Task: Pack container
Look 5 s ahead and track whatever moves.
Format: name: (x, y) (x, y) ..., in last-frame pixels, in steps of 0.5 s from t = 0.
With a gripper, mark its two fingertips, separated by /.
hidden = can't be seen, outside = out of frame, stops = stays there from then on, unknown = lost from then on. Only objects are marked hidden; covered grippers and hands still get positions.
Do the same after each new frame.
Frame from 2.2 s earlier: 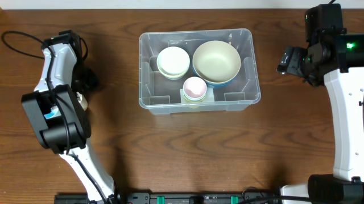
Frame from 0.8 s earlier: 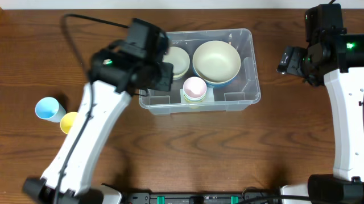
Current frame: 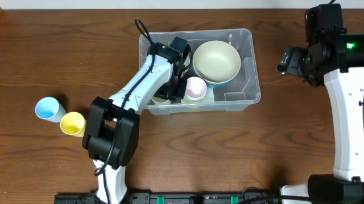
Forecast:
yellow cup: (75, 125) (75, 125) (75, 125) (75, 125) (75, 125) (75, 125) (76, 129) (96, 108) (119, 81) (158, 76) (158, 93)
robot's left gripper: (171, 99)/(172, 99) (163, 97)/(175, 100) (160, 74)/(175, 77) (99, 84)/(116, 80) (81, 116)/(92, 106) (79, 126)/(89, 116) (85, 123)/(86, 121) (95, 116)/(95, 116) (120, 78)/(121, 78) (164, 86)/(165, 86) (162, 90)/(167, 92)

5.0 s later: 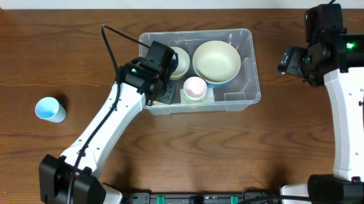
light blue cup: (51, 110) (51, 110) (51, 110) (51, 110) (53, 109) (66, 103) (79, 97) (111, 70) (146, 49) (156, 71) (158, 90)
robot's left gripper: (162, 90)/(167, 92) (146, 75)/(175, 83) (64, 64)/(98, 53) (36, 95)/(60, 74) (51, 106)/(73, 89) (64, 108)/(75, 100) (85, 94)/(85, 93) (117, 62)/(117, 61) (158, 72)/(158, 72) (159, 88)/(160, 89) (146, 88)/(174, 92)

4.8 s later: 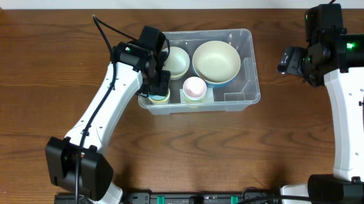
robot's left gripper: (154, 89)/(165, 91) (144, 88)/(172, 92) (119, 97)/(154, 104) (90, 139)/(129, 149) (63, 156)/(106, 161) (80, 127)/(118, 130) (101, 113)/(133, 116) (109, 112)/(139, 115) stops

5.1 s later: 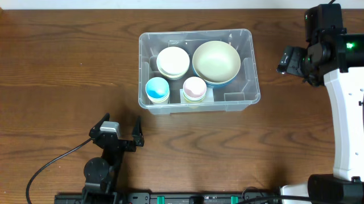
robot's right gripper: (287, 65)/(322, 76) (290, 65)/(327, 76) (321, 103)/(363, 118) (322, 81)/(359, 90) (290, 95)/(318, 99) (283, 105)/(314, 109) (272, 111)/(301, 115) stops

